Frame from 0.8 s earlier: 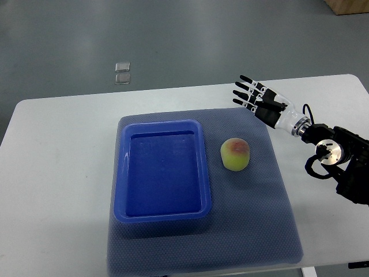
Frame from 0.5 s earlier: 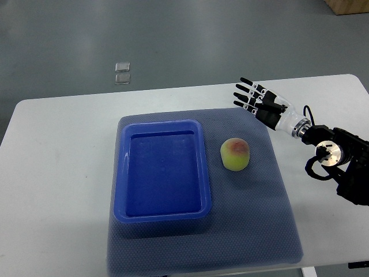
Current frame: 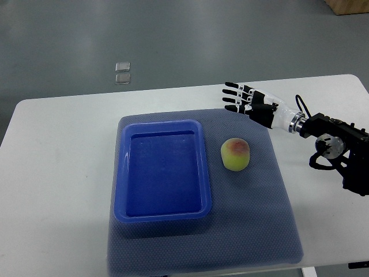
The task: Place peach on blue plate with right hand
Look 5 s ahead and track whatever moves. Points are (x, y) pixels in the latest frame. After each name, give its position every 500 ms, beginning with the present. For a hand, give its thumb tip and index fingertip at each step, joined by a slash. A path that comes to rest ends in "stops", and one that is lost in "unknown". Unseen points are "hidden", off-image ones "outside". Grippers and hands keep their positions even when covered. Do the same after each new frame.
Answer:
yellow-red peach: (235, 154) (235, 154) (235, 154) (235, 154) (222, 150) (201, 142) (175, 147) (166, 163) (159, 175) stops
black and white robot hand: (246, 107)/(225, 84) (233, 135)/(210, 103) (236, 160)/(207, 127) (244, 169)/(213, 139) (233, 165)/(203, 136) (213, 158)/(183, 131) (188, 162)/(158, 138) (180, 173)/(146, 148) (169, 174)/(133, 147) (180, 132)/(164, 95) (227, 111)/(212, 83)

